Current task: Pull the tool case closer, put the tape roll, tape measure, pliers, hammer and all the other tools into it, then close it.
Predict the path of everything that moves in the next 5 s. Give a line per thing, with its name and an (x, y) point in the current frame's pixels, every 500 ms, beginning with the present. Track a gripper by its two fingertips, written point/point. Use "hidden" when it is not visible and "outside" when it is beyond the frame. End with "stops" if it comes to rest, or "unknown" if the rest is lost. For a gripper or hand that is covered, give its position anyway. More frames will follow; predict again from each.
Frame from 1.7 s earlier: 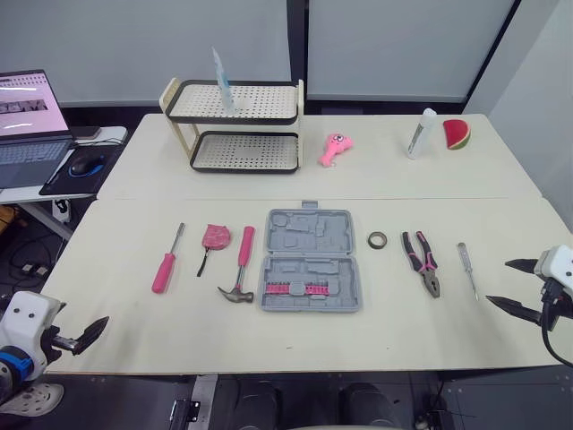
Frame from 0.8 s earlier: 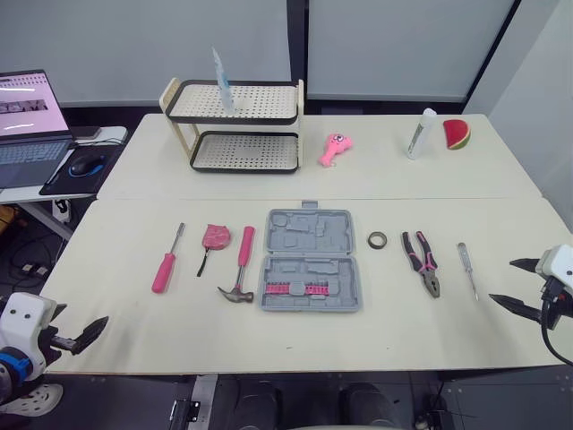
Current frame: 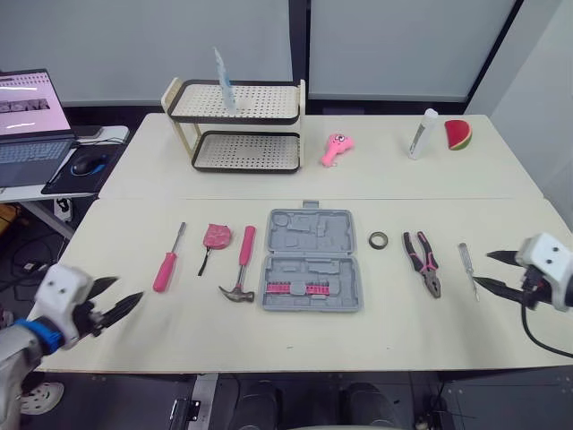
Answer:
grey plastic tool case: (310, 259) (310, 259) (310, 259) (310, 259) (314, 265) (318, 270) (317, 289) (317, 303) (316, 314) (317, 319) (316, 322)
left gripper: (119, 278)/(144, 292) (166, 269)/(183, 280) (213, 261)/(222, 268) (260, 253)/(261, 255) (267, 259)/(269, 261) (274, 265)/(276, 267) (273, 284)/(275, 286) (271, 296)/(273, 298) (270, 306)/(272, 307) (269, 311)/(271, 313) (269, 314)/(271, 316)
right gripper: (486, 254)/(472, 278) (443, 252)/(433, 269) (400, 250)/(394, 260) (356, 248)/(355, 251) (357, 255)/(355, 257) (357, 262)/(355, 264) (357, 281)/(356, 282) (358, 294)/(356, 296) (358, 305)/(357, 307) (360, 309)/(358, 311) (360, 312)/(358, 314)

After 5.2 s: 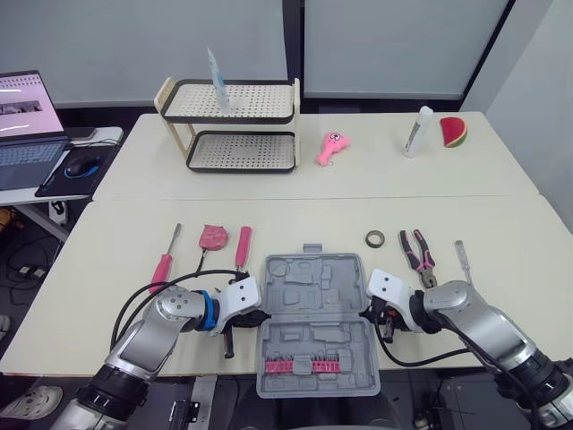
black tape roll: (376, 240) (376, 240) (376, 240) (376, 240) (376, 240) (376, 240) (376, 240) (376, 240) (376, 240) (376, 240) (353, 246)
left gripper: (269, 315)/(271, 317) (270, 315)/(272, 317) (261, 310)/(263, 313) (213, 289)/(215, 293) (99, 270)/(106, 272) (61, 305)/(91, 310) (83, 298)/(123, 310) (198, 265)/(220, 297) (252, 250)/(267, 290) (261, 250)/(275, 290) (251, 255)/(265, 296)
right gripper: (360, 314)/(358, 315) (360, 314)/(359, 315) (369, 309)/(368, 311) (402, 292)/(401, 295) (478, 272)/(474, 276) (517, 275)/(501, 286) (496, 260)/(468, 285) (418, 245)/(403, 266) (374, 236)/(368, 252) (366, 234)/(364, 245) (346, 240)/(344, 249)

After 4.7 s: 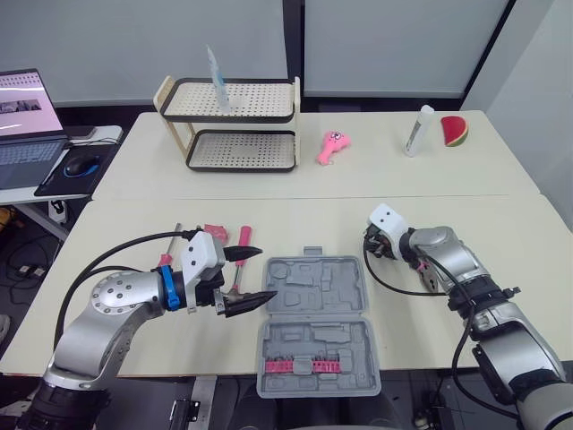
black tape roll: (376, 240) (338, 250) (301, 260) (278, 265) (272, 267) (271, 268) (271, 269) (273, 270) (279, 270) stops
left gripper: (263, 251)/(278, 291) (243, 258)/(257, 299) (224, 266)/(236, 307) (216, 275)/(227, 317) (217, 277)/(228, 320) (217, 275)/(228, 319) (215, 275)/(226, 319) (202, 274)/(216, 314) (142, 268)/(174, 289) (103, 293)/(143, 302) (119, 287)/(158, 293)
right gripper: (367, 234)/(366, 244) (332, 244)/(330, 253) (296, 254)/(293, 262) (275, 261)/(271, 269) (269, 264)/(265, 273) (268, 265)/(264, 276) (269, 267)/(266, 277) (277, 260)/(274, 269) (340, 240)/(334, 252) (458, 264)/(442, 278) (429, 255)/(411, 281)

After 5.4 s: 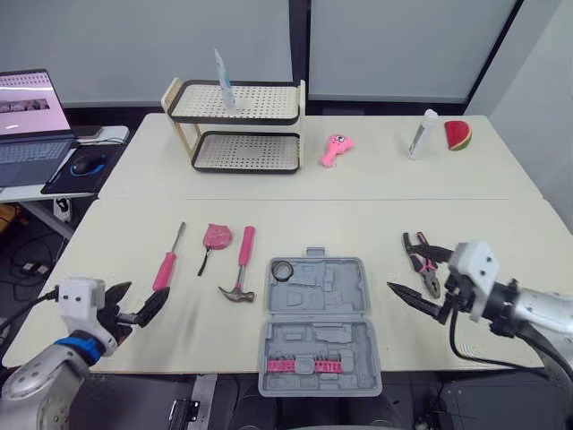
pink tape measure: (216, 237) (216, 237) (216, 237) (216, 237) (206, 252) (188, 281) (183, 301) (182, 317) (181, 333) stops
left gripper: (132, 282)/(170, 287) (170, 262)/(199, 264) (191, 251)/(218, 251) (203, 249)/(212, 250) (198, 268)/(202, 269) (182, 300)/(185, 301) (175, 319)/(178, 321) (171, 336)/(174, 338) (167, 352)/(170, 355) (139, 356)/(162, 372) (151, 312)/(153, 357)
right gripper: (406, 248)/(387, 283) (370, 244)/(353, 282) (354, 244)/(338, 282) (354, 247)/(338, 284) (353, 250)/(337, 288) (350, 255)/(334, 295) (345, 265)/(333, 308) (340, 275)/(331, 322) (335, 286)/(329, 336) (333, 287)/(329, 338) (325, 288)/(322, 344)

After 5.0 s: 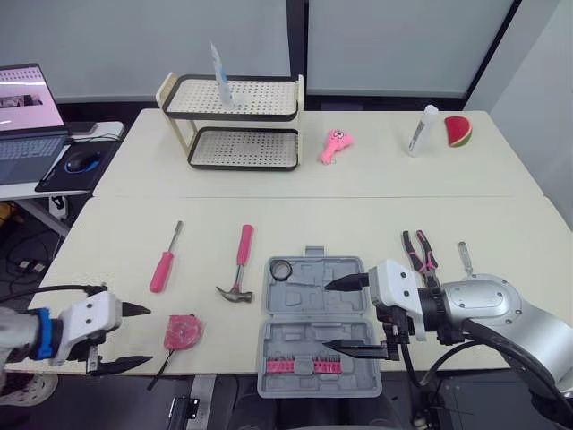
pink tape measure: (182, 333) (182, 333) (182, 334) (182, 335) (183, 336) (182, 336) (178, 335) (180, 330) (204, 321) (243, 307) (281, 293)
left gripper: (151, 312)/(153, 357) (172, 317)/(165, 362) (180, 316)/(173, 360) (188, 314)/(176, 357) (194, 313)/(177, 357) (196, 316)/(179, 356) (193, 319)/(181, 354) (193, 314)/(186, 349) (215, 304)/(213, 338) (254, 290)/(251, 325) (294, 276)/(290, 313)
right gripper: (325, 288)/(322, 344) (323, 289)/(320, 345) (322, 290)/(320, 345) (322, 291)/(320, 348) (322, 292)/(320, 348) (322, 292)/(321, 348) (322, 291)/(320, 347) (321, 289)/(318, 345) (317, 287)/(314, 334) (306, 285)/(306, 311) (296, 284)/(298, 288)

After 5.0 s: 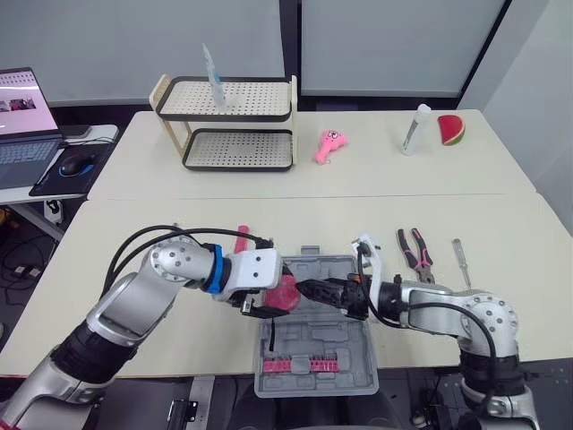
pink tape measure: (281, 293) (285, 292) (289, 289) (330, 294) (379, 300) (421, 320) (406, 327) stops
left gripper: (294, 276)/(290, 313) (299, 275)/(295, 312) (303, 273)/(299, 308) (298, 279)/(292, 323) (290, 288)/(283, 342) (293, 296)/(284, 355) (304, 300)/(293, 361) (311, 302)/(299, 363) (312, 298)/(302, 358) stops
right gripper: (296, 284)/(298, 288) (287, 286)/(290, 291) (288, 285)/(290, 289) (329, 290)/(331, 294) (379, 297)/(381, 300) (417, 315)/(420, 319) (403, 323)/(405, 327) (404, 327)/(407, 330) (421, 317)/(421, 337) (420, 308)/(419, 352) (412, 311)/(412, 355)

